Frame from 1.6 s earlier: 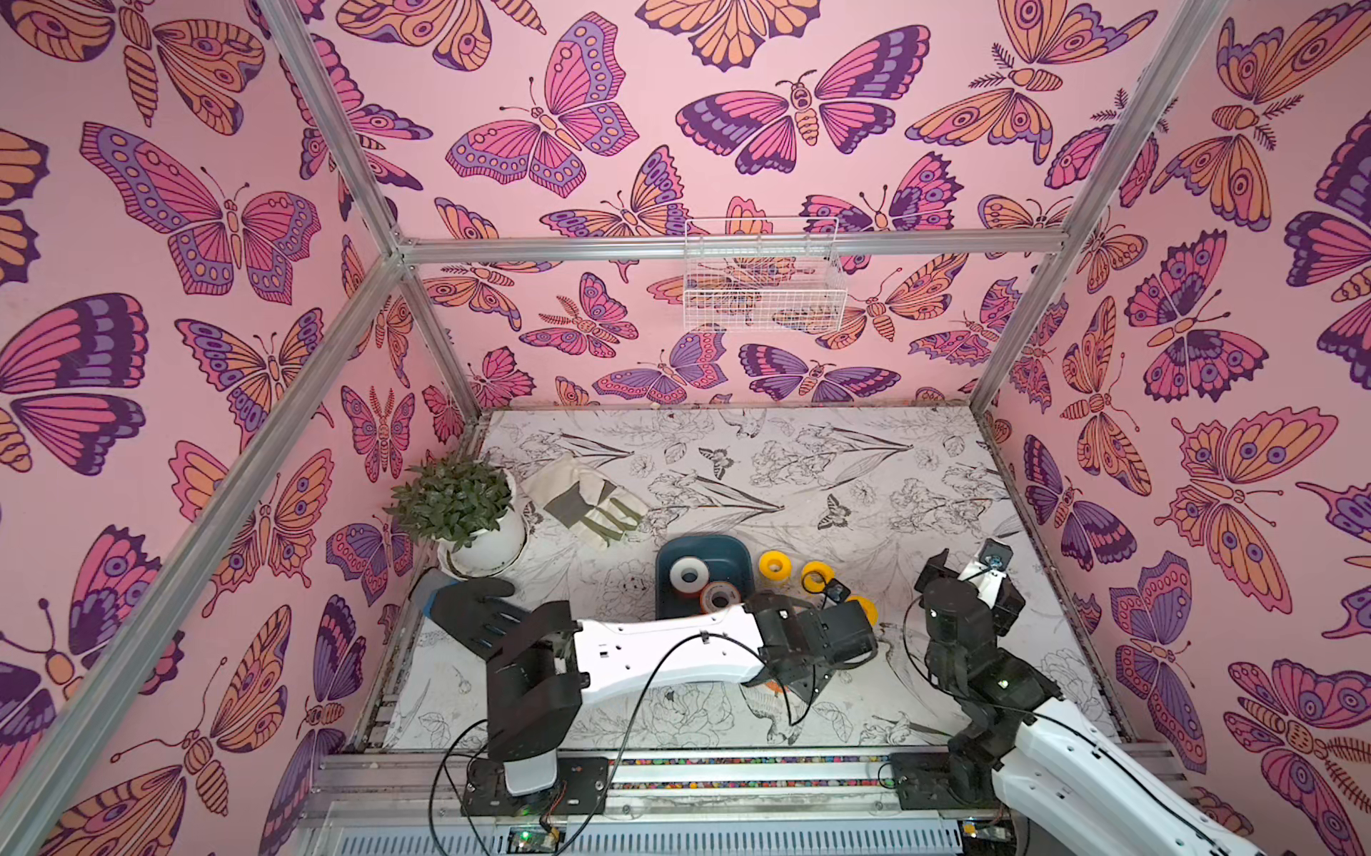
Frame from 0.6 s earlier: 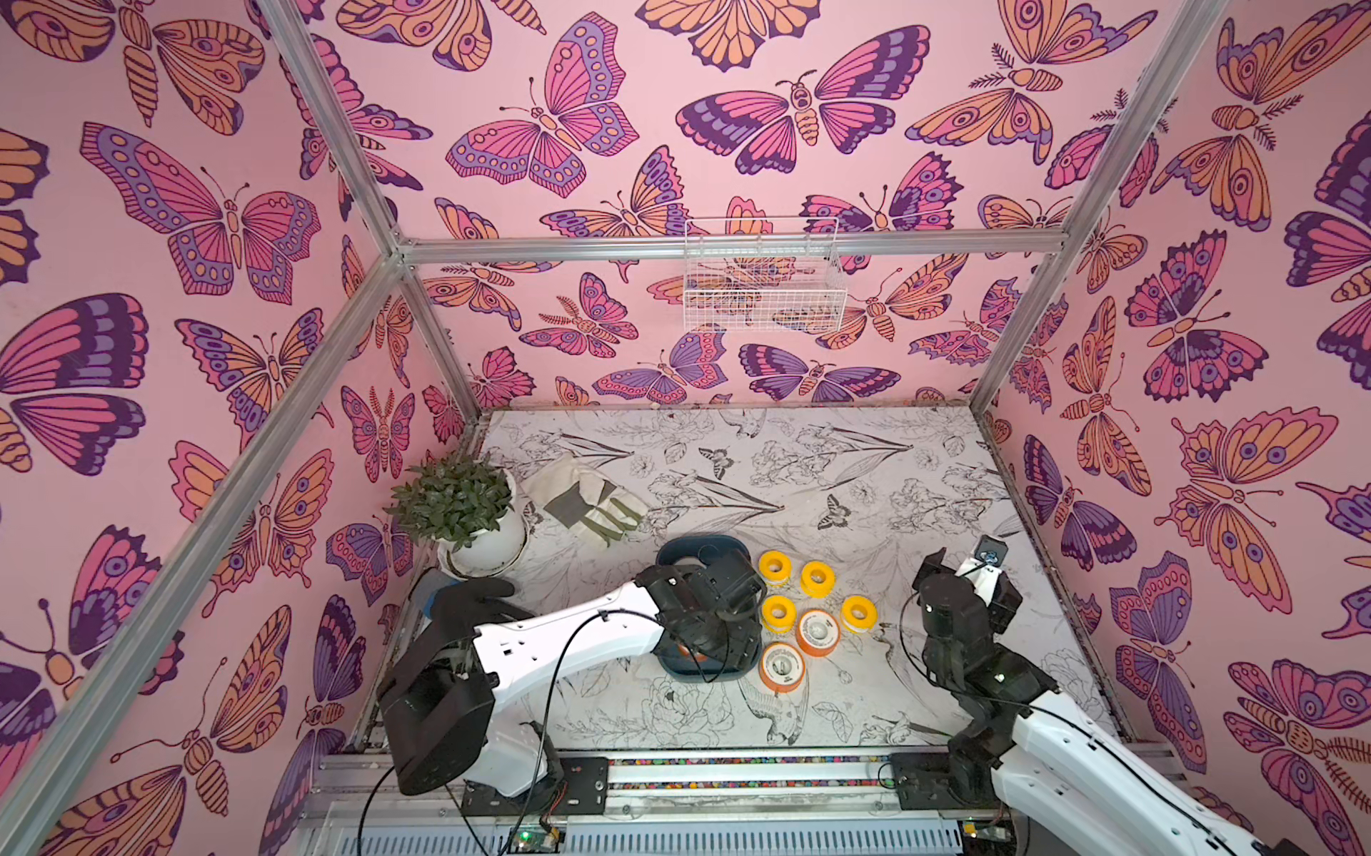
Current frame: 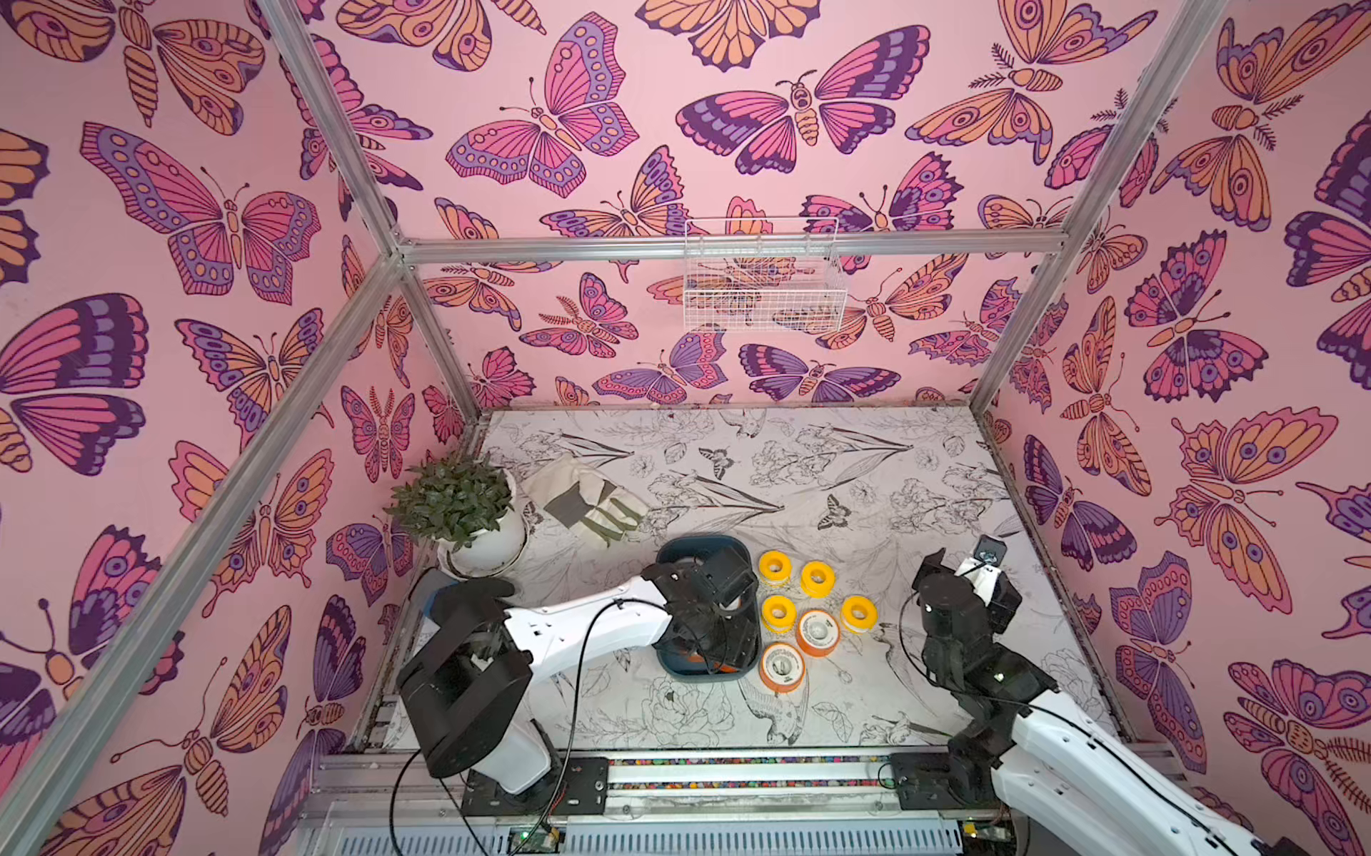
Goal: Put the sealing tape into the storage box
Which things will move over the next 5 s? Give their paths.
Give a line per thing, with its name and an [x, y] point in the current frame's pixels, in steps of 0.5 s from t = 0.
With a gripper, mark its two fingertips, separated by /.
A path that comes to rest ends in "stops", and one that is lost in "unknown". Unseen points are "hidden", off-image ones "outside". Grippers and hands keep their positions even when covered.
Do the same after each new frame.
orange and white tape roll: [724, 653] [709, 647] [699, 642] [694, 637] [691, 635] [705, 644] [723, 653] stops
robot's left gripper: [713, 644]/[751, 656] [707, 639]/[745, 651] [696, 628]/[734, 641] [682, 618]/[720, 629] [688, 620]/[726, 632] [709, 638]/[746, 653] [705, 644]/[742, 659] [706, 643]/[749, 662] [694, 624]/[736, 644] [632, 603]/[680, 622] [591, 599]/[644, 616]
robot's right gripper: [942, 551]/[998, 575] [942, 551]/[998, 575] [942, 551]/[998, 575] [942, 551]/[998, 575] [941, 550]/[997, 574] [941, 550]/[996, 574] [941, 550]/[996, 574] [940, 550]/[996, 574] [941, 550]/[997, 574] [935, 550]/[991, 572] [887, 528]/[941, 536]

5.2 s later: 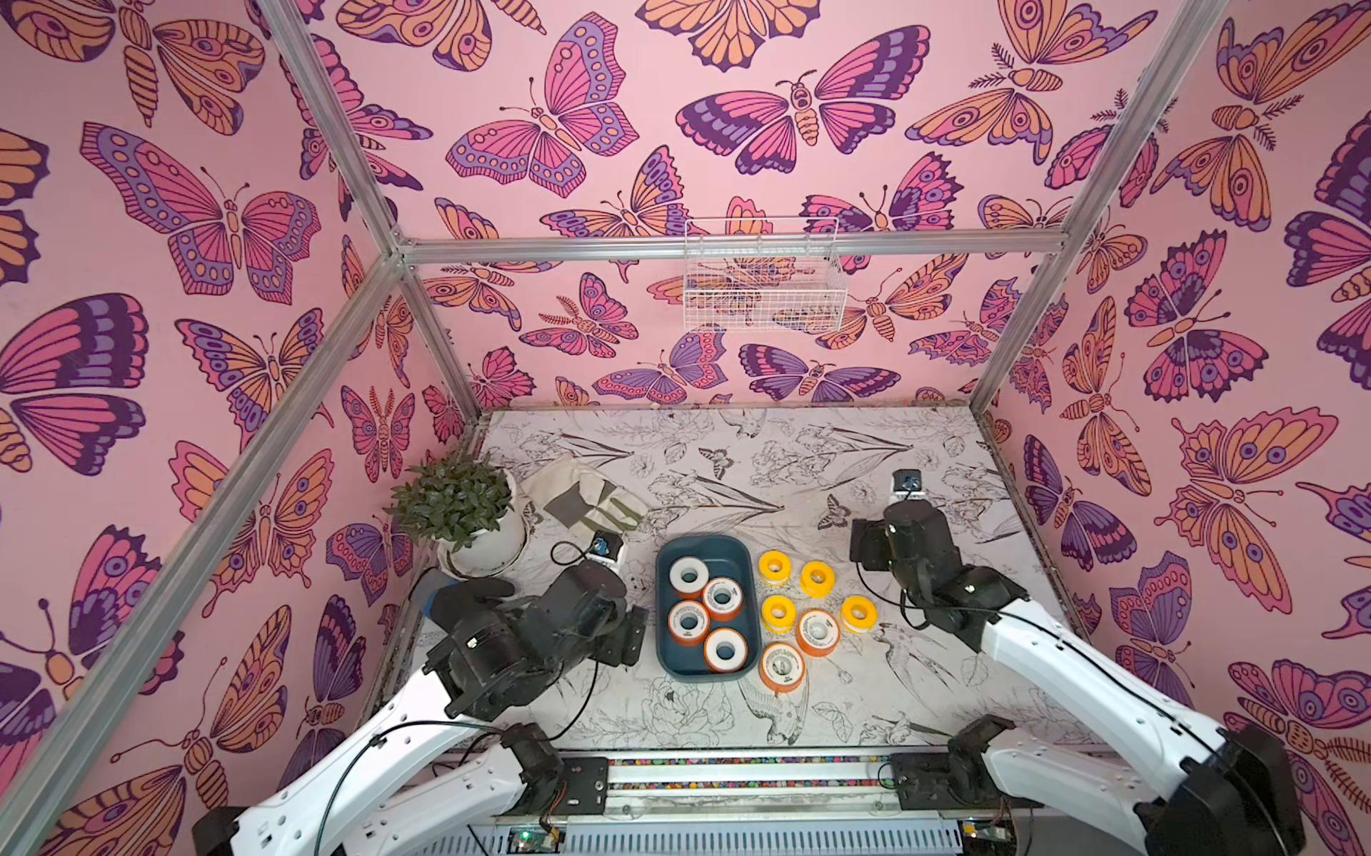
orange and white tape roll: [816, 631] [816, 631] [816, 631] [816, 631] [816, 631] [817, 632] [821, 630] [825, 625] hidden [754, 546] [718, 556]
robot's right gripper: [854, 523]/[905, 525] [793, 528]/[836, 518] [777, 565]/[813, 549] [794, 612]/[838, 597] [797, 627]/[840, 613] [796, 633]/[837, 619] [802, 641]/[840, 628] [806, 615]/[846, 603] [784, 572]/[823, 558] [719, 538]/[755, 522] [680, 564]/[713, 545]

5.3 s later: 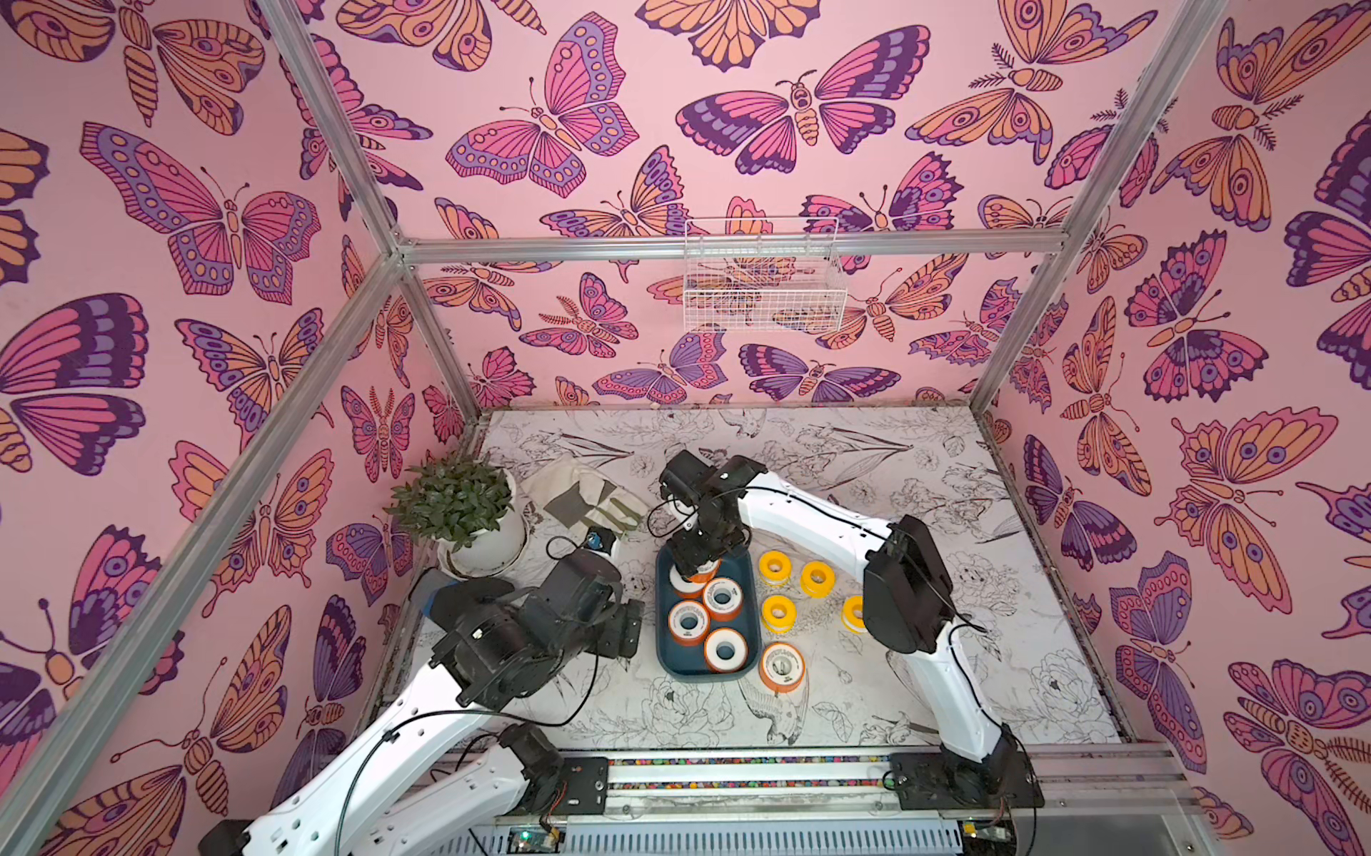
robot's left gripper: [585, 600]/[640, 613] [585, 600]/[640, 613] [584, 600]/[639, 612] [585, 600]/[640, 613] [585, 600]/[640, 613] [585, 601]/[640, 614] [591, 601]/[646, 614] [613, 605]/[665, 620] [723, 605]/[769, 639] [781, 619]/[822, 659] [780, 633]/[821, 674]
robot's right gripper: [678, 571]/[710, 552] [672, 575]/[703, 556] [668, 577]/[700, 557] [669, 579]/[702, 558] [670, 576]/[706, 553] [723, 560]/[765, 536] [845, 578]/[899, 570] [872, 575]/[929, 578] [884, 573]/[940, 582] stops

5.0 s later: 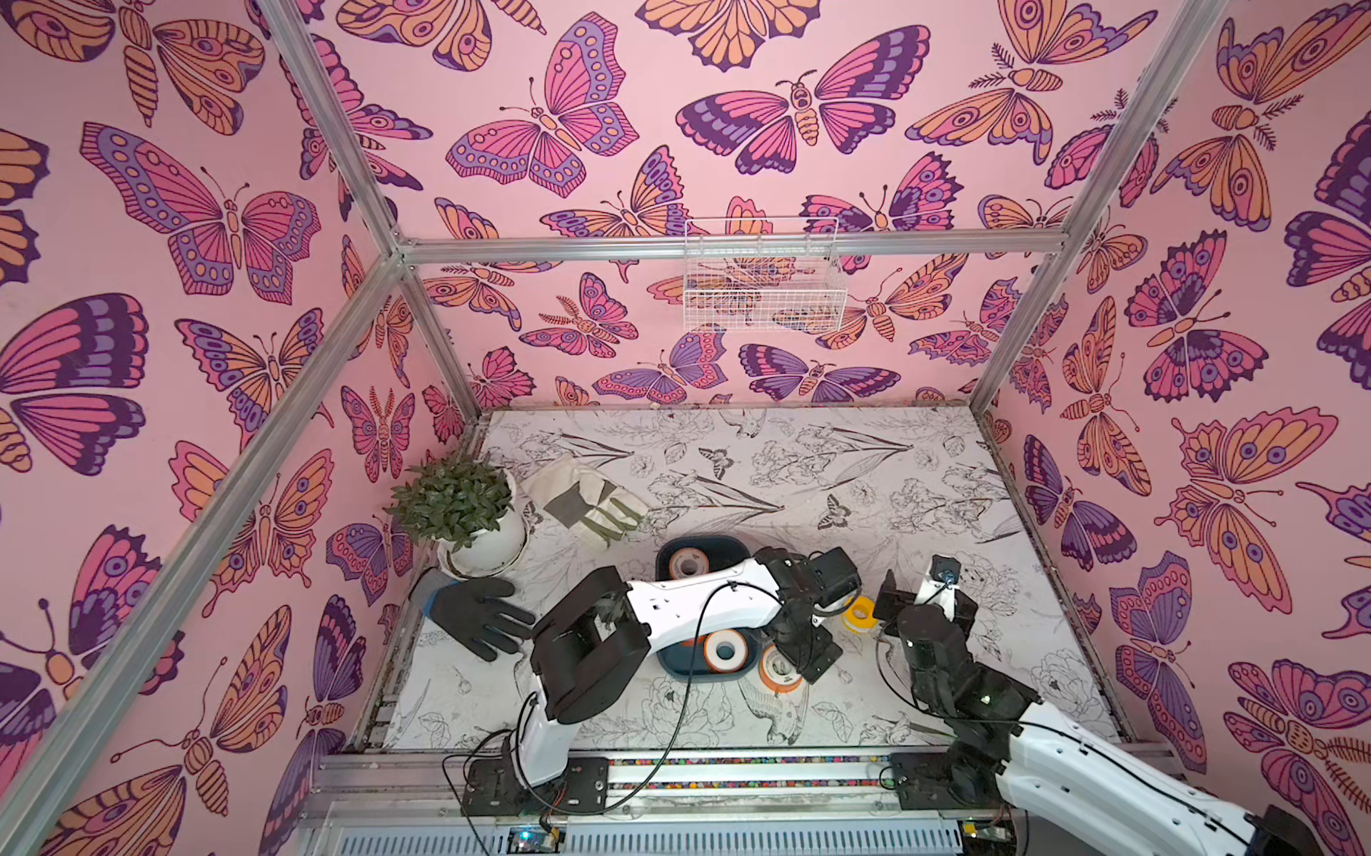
orange and white tape roll: [782, 668] [782, 668] [782, 671] [783, 674] [784, 674] hidden hidden hidden [716, 599] stops
robot's left gripper: [780, 633]/[821, 674] [776, 641]/[817, 681] [770, 655]/[810, 694] [770, 665]/[804, 699] [772, 663]/[804, 694] [781, 636]/[816, 666] [712, 582]/[749, 601] [697, 591]/[733, 608] stops

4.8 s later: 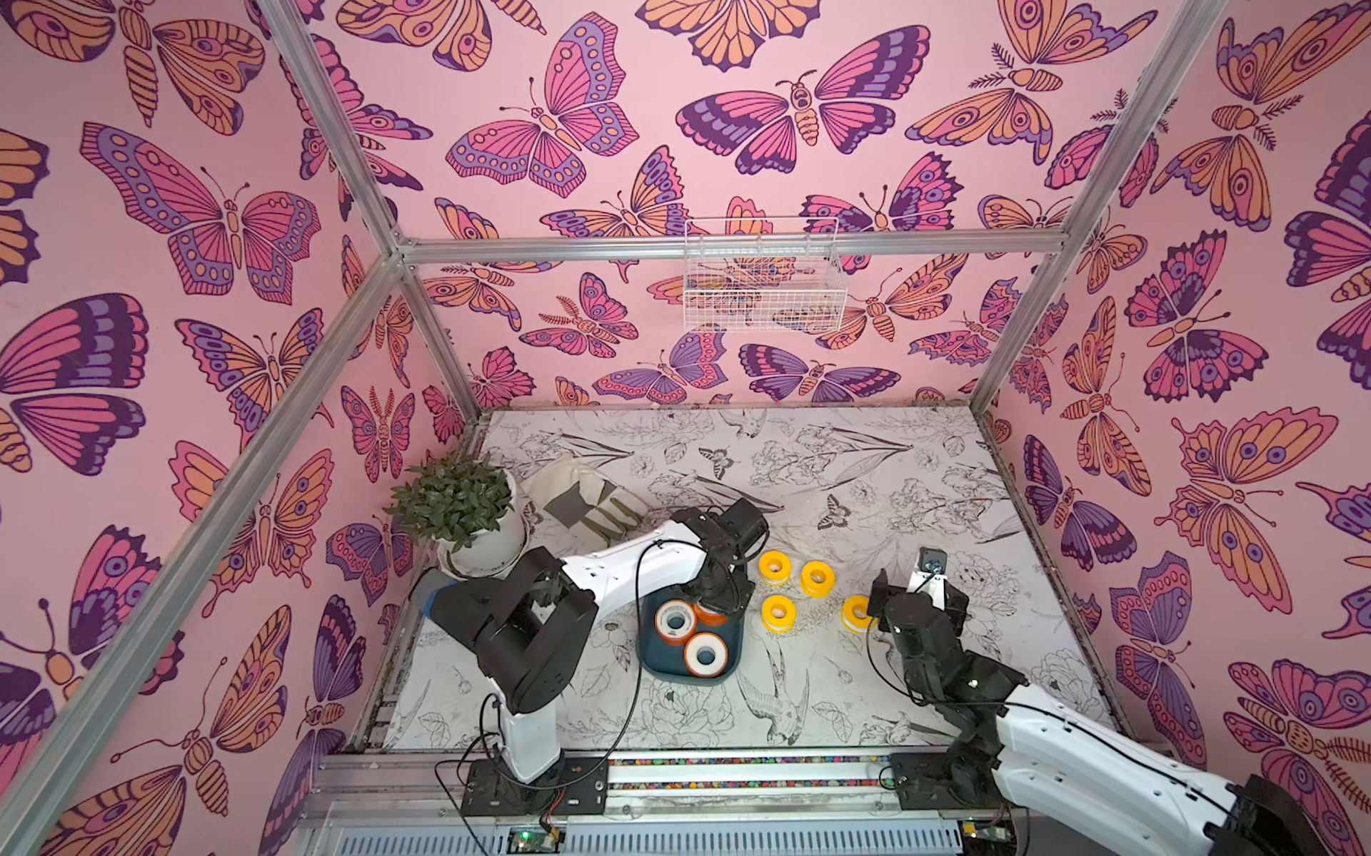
yellow tape roll: [859, 612] [859, 612] [859, 612] [859, 612] [859, 612] [859, 612] [856, 613] [834, 597] hidden [675, 599] [678, 611]
robot's left gripper: [695, 592]/[737, 610] [698, 584]/[736, 599] [649, 574]/[686, 587] [603, 598]/[642, 610] [599, 599]/[639, 611] [598, 599]/[638, 611] [598, 599]/[638, 611] [593, 597]/[634, 608] [572, 588]/[616, 596] stops
robot's right gripper: [882, 572]/[938, 582] [882, 572]/[938, 582] [883, 569]/[939, 579] [872, 564]/[928, 576] [843, 600]/[893, 606] [834, 613]/[878, 616] [836, 615]/[869, 616] [820, 596]/[852, 594] [742, 569]/[772, 561] [666, 599]/[695, 584] [659, 617]/[687, 600]

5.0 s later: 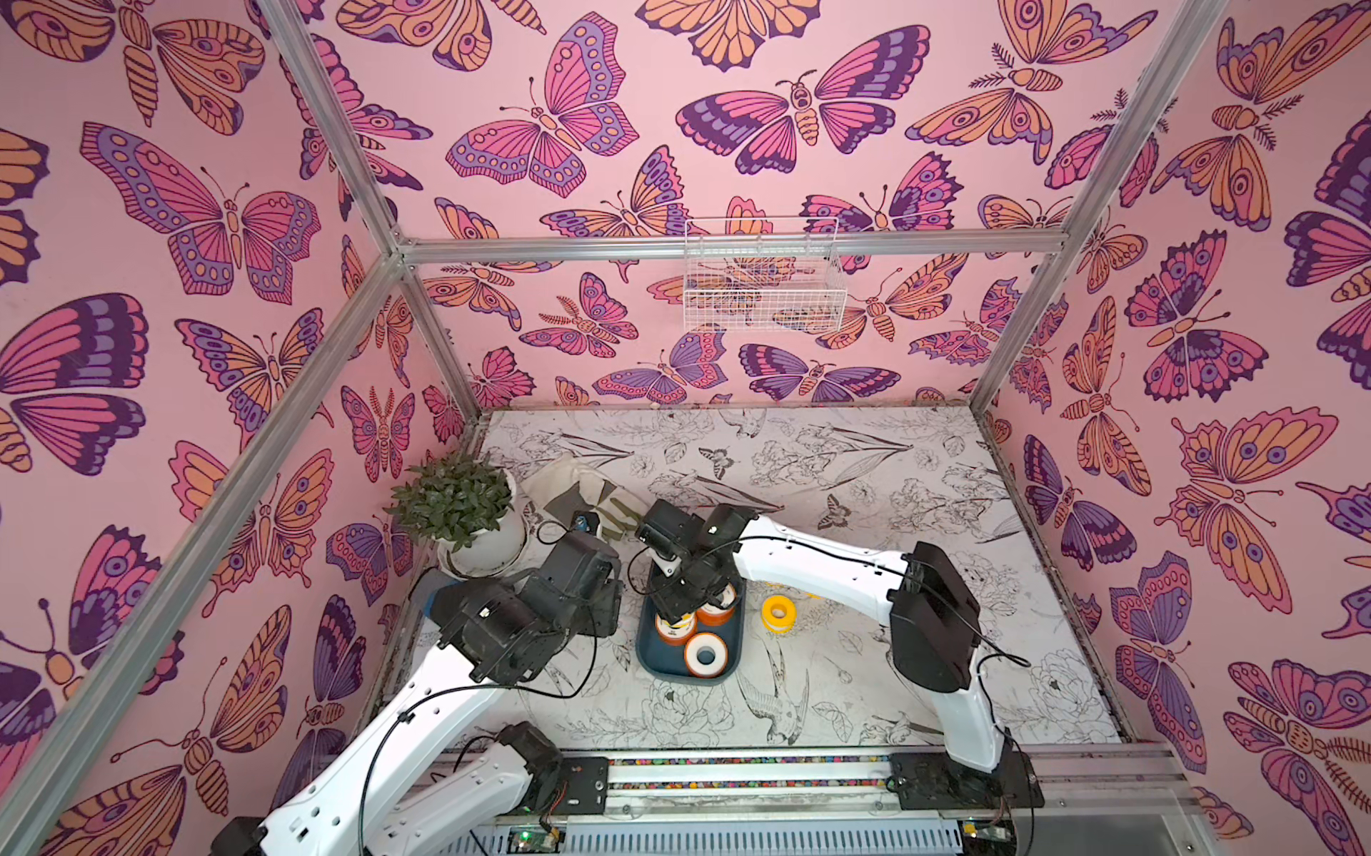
yellow tape roll: [677, 610] [696, 629] [698, 631] [684, 622] stops
robot's right gripper: [660, 615]/[687, 598] [677, 639]/[703, 620] [679, 638]/[705, 619] [656, 620]/[682, 602] [659, 622]/[685, 602] [656, 624]/[687, 601] [659, 621]/[689, 599] [658, 623]/[688, 600] [684, 599]/[714, 577] [824, 559]/[866, 552] [871, 566]/[916, 568]

